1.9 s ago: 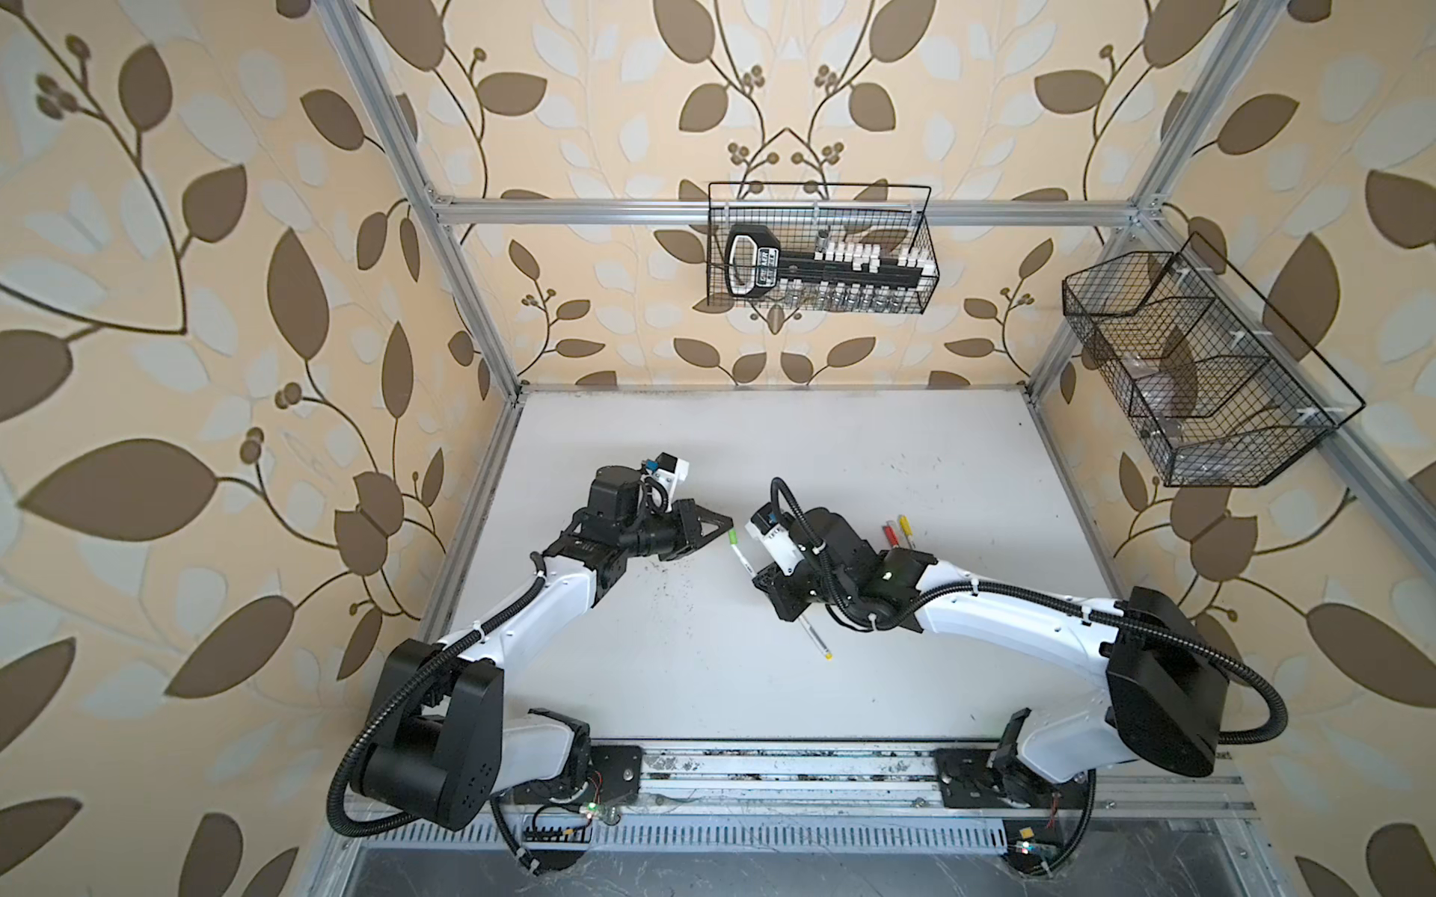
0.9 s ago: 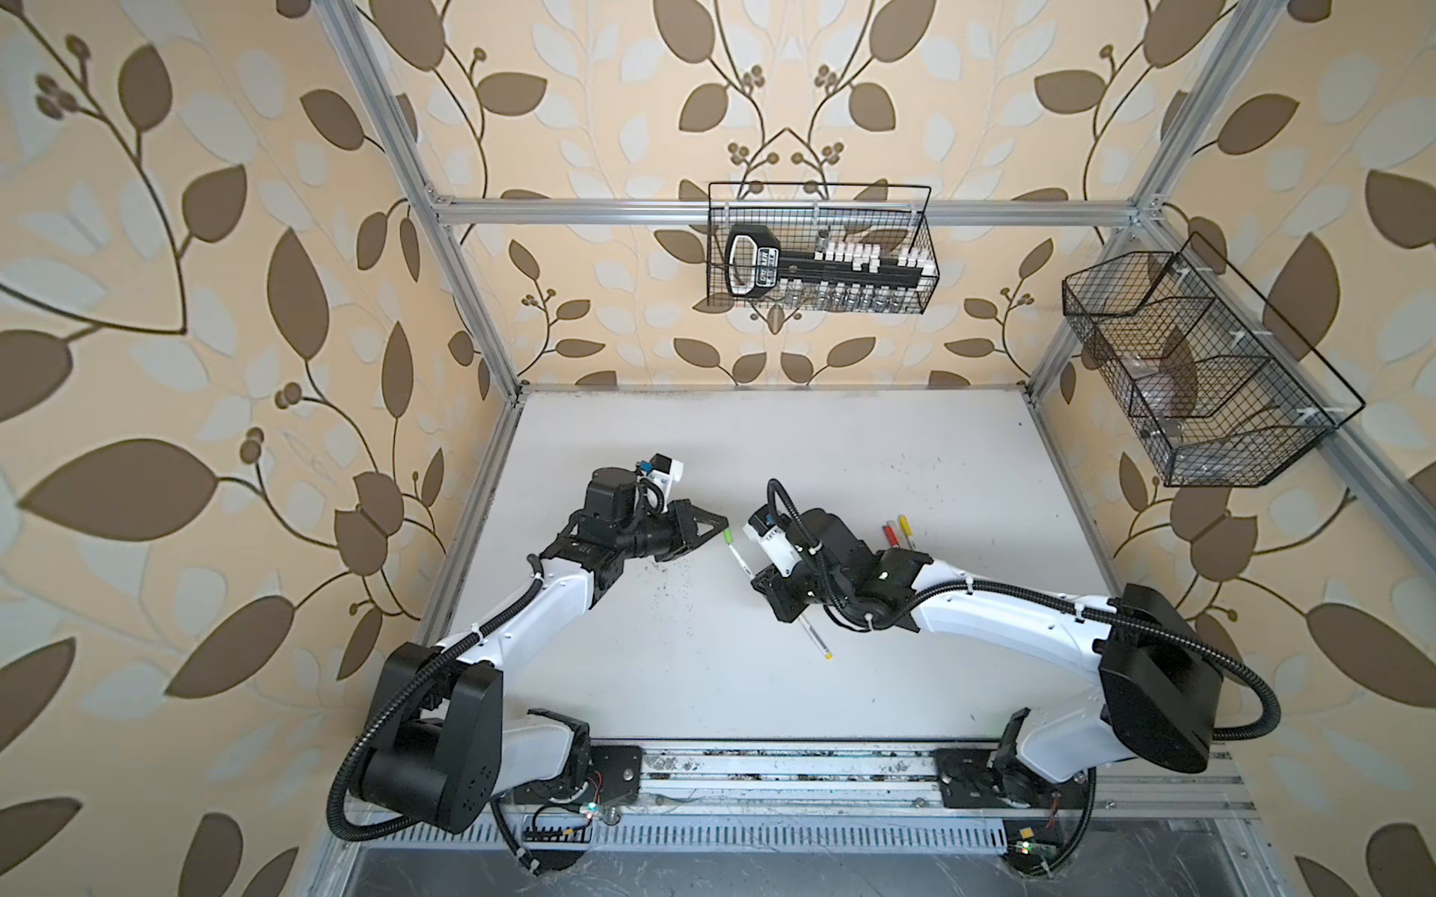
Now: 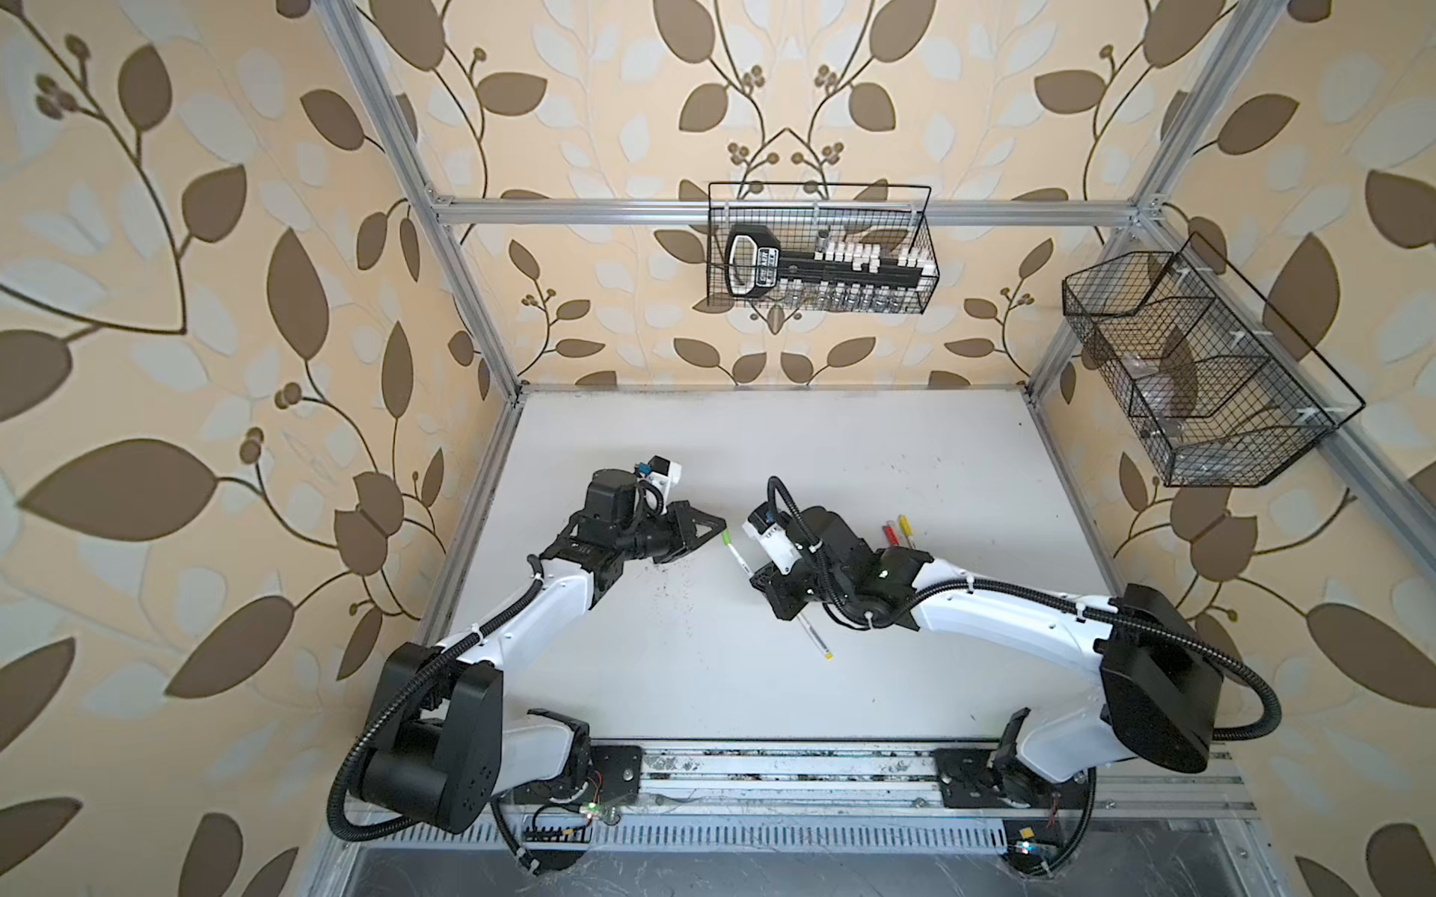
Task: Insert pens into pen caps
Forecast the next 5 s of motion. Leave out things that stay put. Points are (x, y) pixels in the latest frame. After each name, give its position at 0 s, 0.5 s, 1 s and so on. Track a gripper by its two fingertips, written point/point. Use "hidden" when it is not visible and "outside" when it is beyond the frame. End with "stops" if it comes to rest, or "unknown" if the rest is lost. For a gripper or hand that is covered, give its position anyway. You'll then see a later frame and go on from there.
white pen with green tip: (754, 576) (751, 567) (749, 550) (748, 552) (746, 554) (745, 554) (743, 551) (734, 542) (727, 540) (727, 549) (729, 552)
green pen cap: (725, 534) (725, 526) (724, 507) (719, 508) (716, 510) (716, 511) (716, 510) (707, 501) (699, 499) (700, 509) (705, 516)
robot's right gripper: (754, 581)/(755, 580) (751, 571)/(753, 570) (744, 548)/(746, 547) (742, 547)/(743, 545) (738, 557)/(739, 556) (738, 554)/(739, 553) (735, 551)/(736, 549) (732, 546)/(734, 544) (720, 537)/(722, 535) stops

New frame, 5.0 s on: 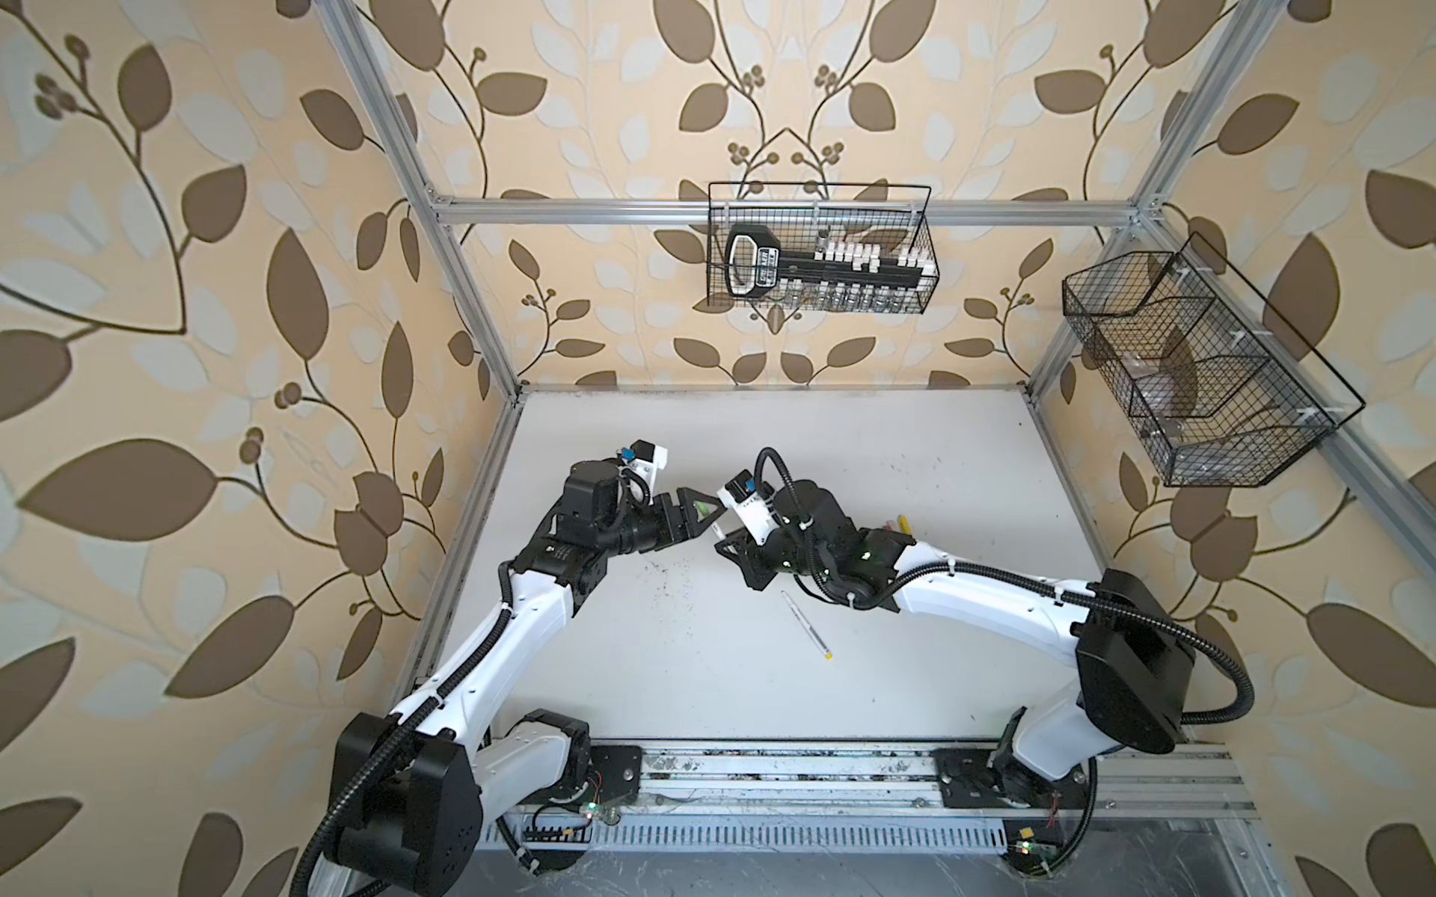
white pen with green tip: (729, 552) (729, 552) (728, 545) (727, 539) (798, 562) hidden (897, 567) stops
green pen cap: (705, 516) (705, 516) (703, 509) (704, 505) (777, 527) hidden hidden hidden (882, 536) stops
robot's left gripper: (697, 516)/(724, 505) (693, 506)/(705, 500) (702, 504)/(705, 503) (702, 492)/(705, 491) (667, 498)/(699, 480) (665, 506)/(696, 487) (665, 506)/(696, 487) (638, 542)/(677, 515) (624, 562)/(666, 534) (624, 561)/(666, 534) (646, 552)/(682, 523)
robot's right gripper: (718, 548)/(720, 545) (716, 550)/(719, 548) (717, 551)/(720, 548) (714, 538)/(717, 536) (776, 579)/(778, 577) (877, 580)/(882, 579) (876, 576)/(899, 568) (802, 548)/(842, 531) (755, 503)/(788, 495) (755, 525)/(781, 514) (795, 536)/(822, 526)

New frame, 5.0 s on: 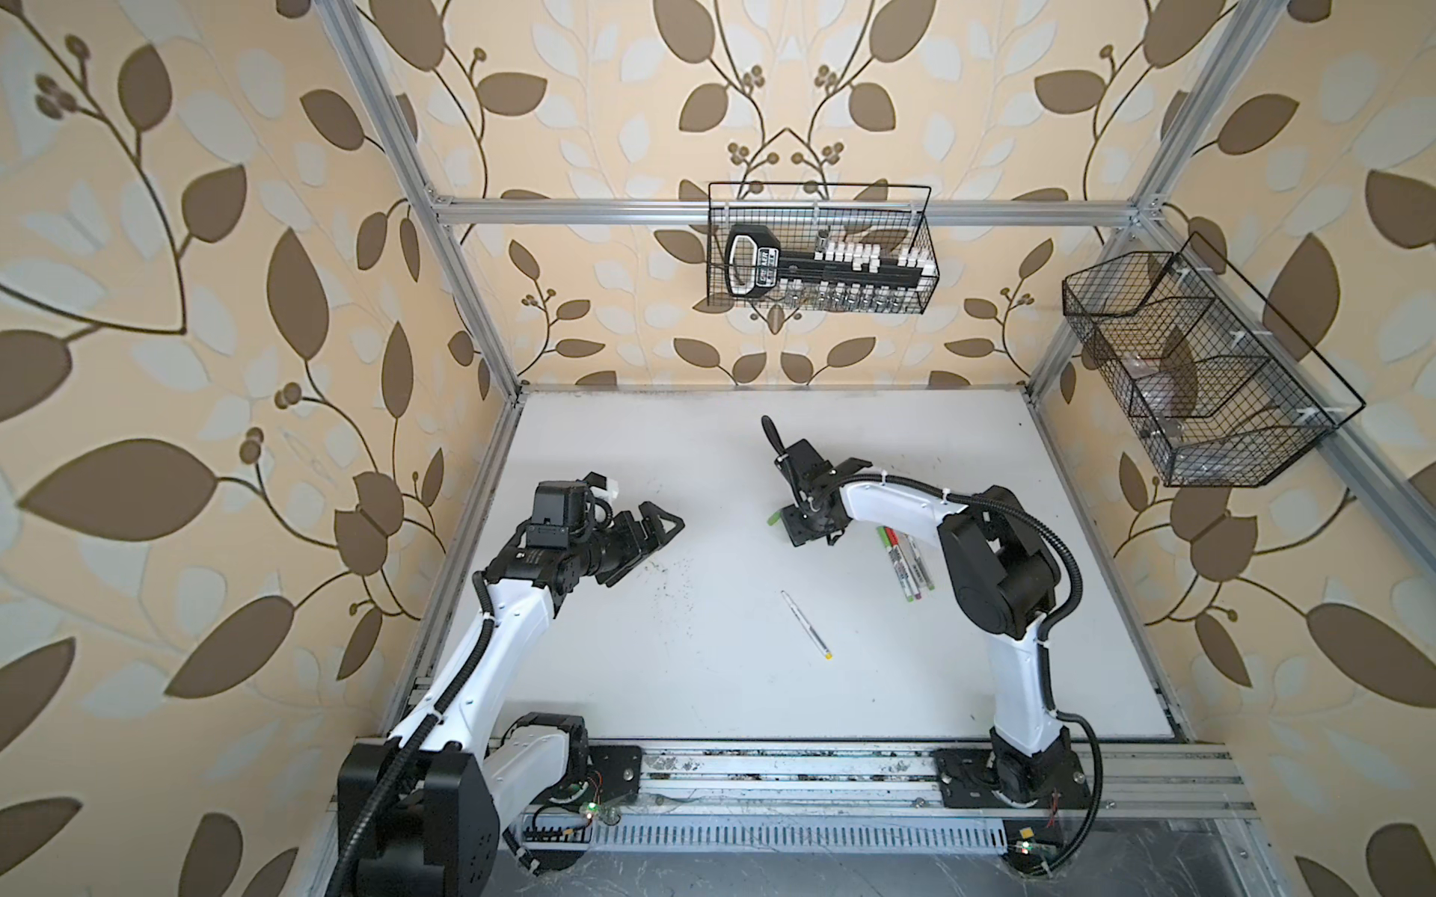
white pen with yellow end: (808, 626) (808, 626) (808, 626) (808, 626) (808, 626) (808, 626) (808, 626) (800, 627) (769, 622) (723, 600) (705, 592)
light green pen cap: (776, 516) (776, 516) (776, 516) (776, 516) (771, 523) (762, 534) (737, 545) (705, 552) (686, 551) stops
robot's left gripper: (644, 553)/(681, 524) (712, 521)/(745, 509) (750, 505)/(776, 506) (778, 511)/(795, 516) (779, 511)/(788, 515) (768, 521)/(773, 523) (740, 545)/(745, 546) (703, 542)/(708, 541) (679, 546)/(684, 543) stops
robot's right gripper: (793, 534)/(819, 524) (816, 580)/(848, 569) (828, 616)/(862, 604) (843, 622)/(878, 612) (843, 625)/(878, 614) (829, 626)/(863, 615) (804, 649)/(832, 635) (794, 631)/(801, 626) (754, 620)/(756, 619) (705, 596)/(706, 594) (701, 594)/(703, 593)

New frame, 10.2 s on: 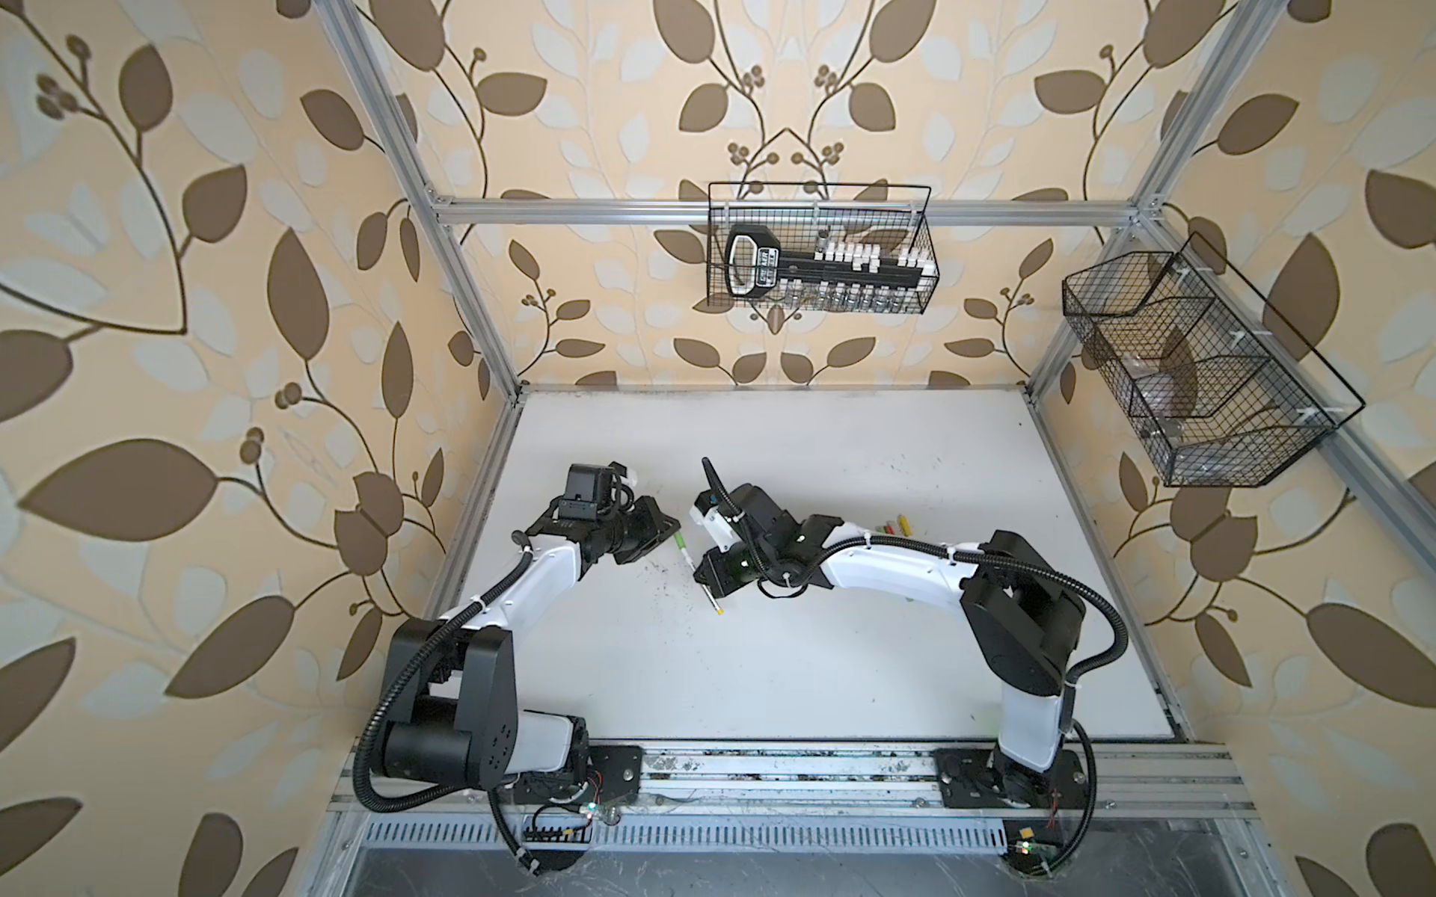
white pen with yellow end: (702, 579) (704, 575) (703, 573) (702, 571) (700, 570) (699, 564) (698, 557) (727, 562) (833, 577) (877, 571) (887, 573)
light green pen cap: (678, 538) (687, 540) (688, 538) (686, 535) (685, 532) (683, 527) (681, 520) (710, 525) hidden hidden hidden
robot's left gripper: (675, 529)/(679, 526) (685, 531)/(689, 529) (692, 544)/(698, 542) (694, 543)/(696, 542) (669, 530)/(696, 517) (678, 521)/(680, 521) (681, 512)/(685, 510) (662, 520)/(700, 498) (651, 520)/(690, 495) (639, 524)/(681, 499) (601, 527)/(653, 509)
robot's right gripper: (697, 576)/(699, 575) (700, 570)/(701, 570) (695, 556)/(696, 556) (687, 562)/(695, 558) (692, 567)/(694, 566) (682, 570)/(684, 569) (686, 556)/(688, 554) (713, 562)/(715, 561) (838, 573)/(841, 572) (883, 568)/(896, 564) (870, 542)/(920, 528)

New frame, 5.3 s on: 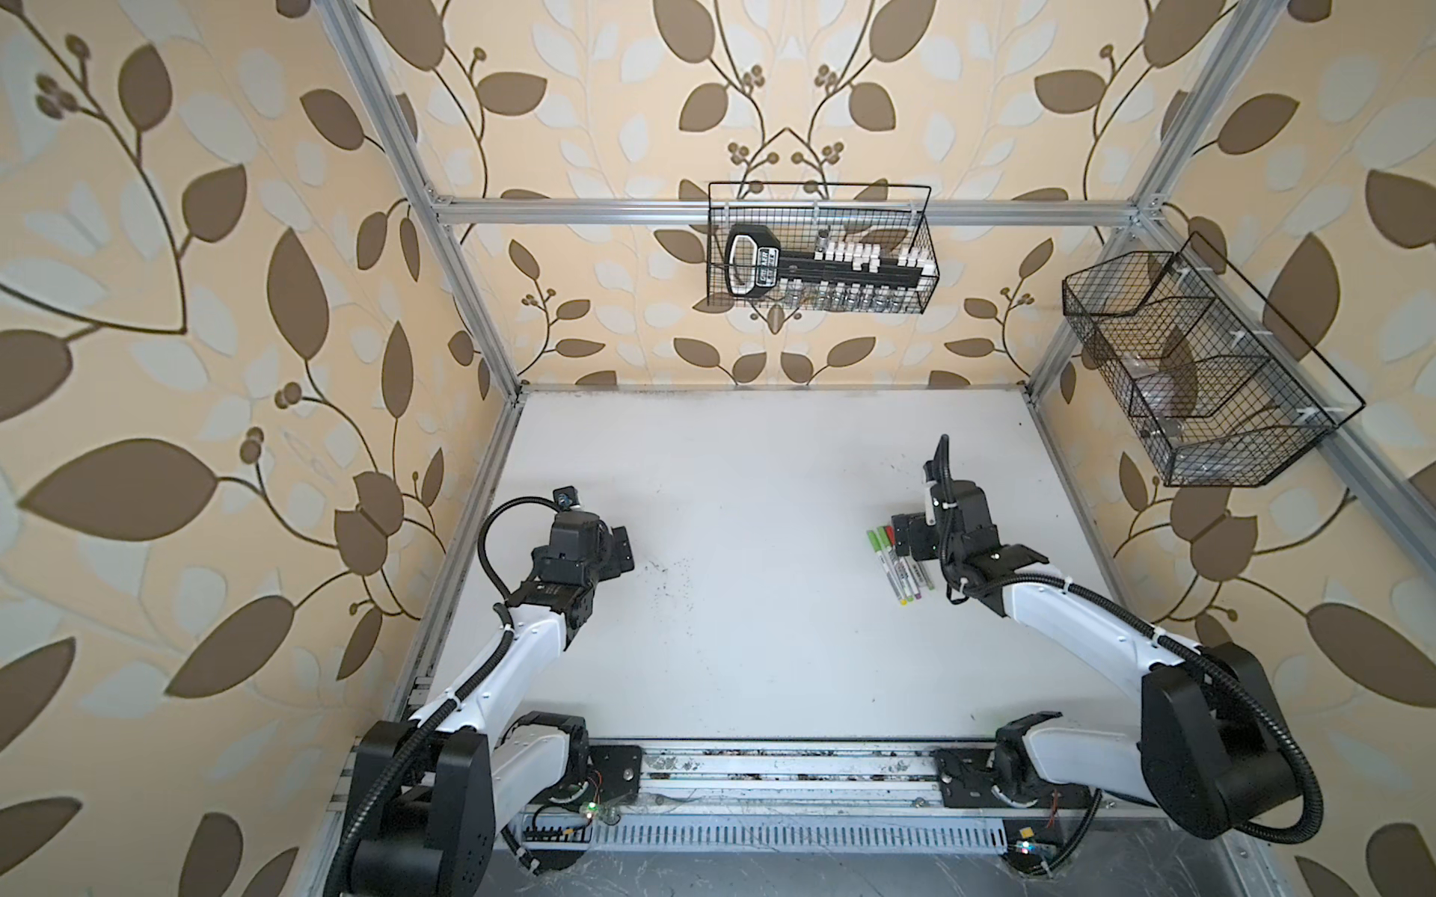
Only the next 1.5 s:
robot's right gripper: (898, 523)/(954, 515) (925, 522)/(982, 519) stops

